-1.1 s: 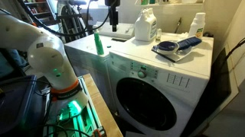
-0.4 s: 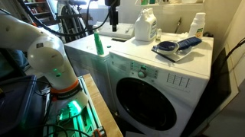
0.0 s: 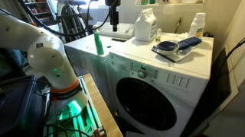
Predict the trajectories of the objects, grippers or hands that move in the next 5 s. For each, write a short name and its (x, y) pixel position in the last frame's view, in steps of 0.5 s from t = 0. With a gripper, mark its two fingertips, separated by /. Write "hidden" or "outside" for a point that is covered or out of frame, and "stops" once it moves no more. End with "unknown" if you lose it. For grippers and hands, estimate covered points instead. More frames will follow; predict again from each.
dark blue bowl: (167, 47) (167, 47) (167, 47) (167, 47) (167, 47) (167, 47) (167, 47) (167, 47) (167, 43) (158, 35) (143, 36)
gripper: (116, 32)/(113, 26) (138, 21)/(133, 17) (160, 23)/(152, 23) (163, 28)/(154, 27) (162, 41)/(156, 39) (161, 41)/(158, 39) (164, 44)/(161, 42) (164, 45)/(163, 44) (163, 42)/(163, 42) (156, 32)/(156, 32) (138, 33)/(138, 32)

